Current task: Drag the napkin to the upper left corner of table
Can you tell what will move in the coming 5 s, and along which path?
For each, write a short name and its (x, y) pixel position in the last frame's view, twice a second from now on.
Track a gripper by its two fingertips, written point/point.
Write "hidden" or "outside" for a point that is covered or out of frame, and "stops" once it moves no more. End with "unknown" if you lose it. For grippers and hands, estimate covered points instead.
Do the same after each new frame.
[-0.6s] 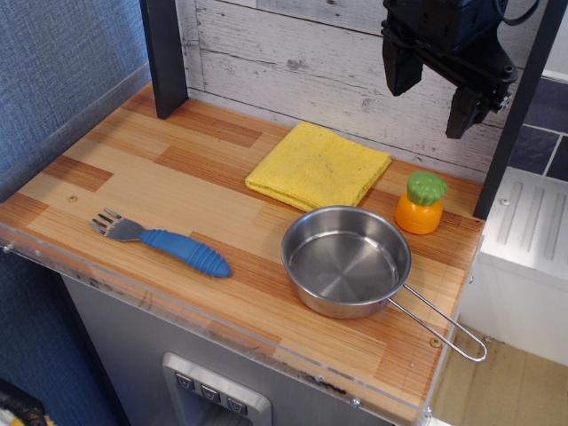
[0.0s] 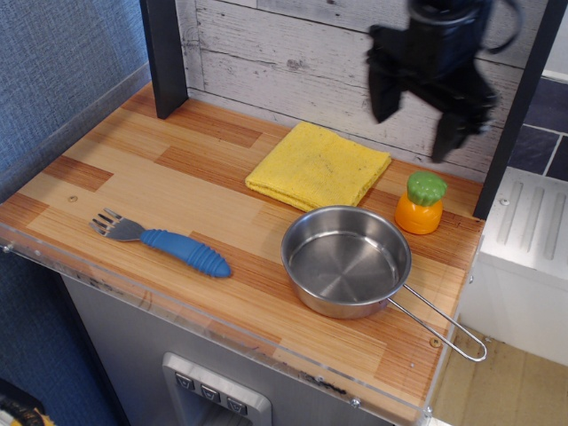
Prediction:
yellow folded napkin: (319, 168) (319, 168) (319, 168) (319, 169) (317, 170) (288, 162) (260, 153) (227, 142) (201, 135) (191, 141) (189, 142)
black robot gripper: (380, 121)/(437, 162) (349, 135)/(403, 169) (318, 150)/(370, 177) (287, 165)/(337, 185) (278, 171)/(328, 190) (250, 164)/(300, 179) (222, 156)/(271, 168) (189, 146)/(239, 157) (163, 140)/(213, 151) (150, 137)/(203, 148) (138, 101)/(196, 115)

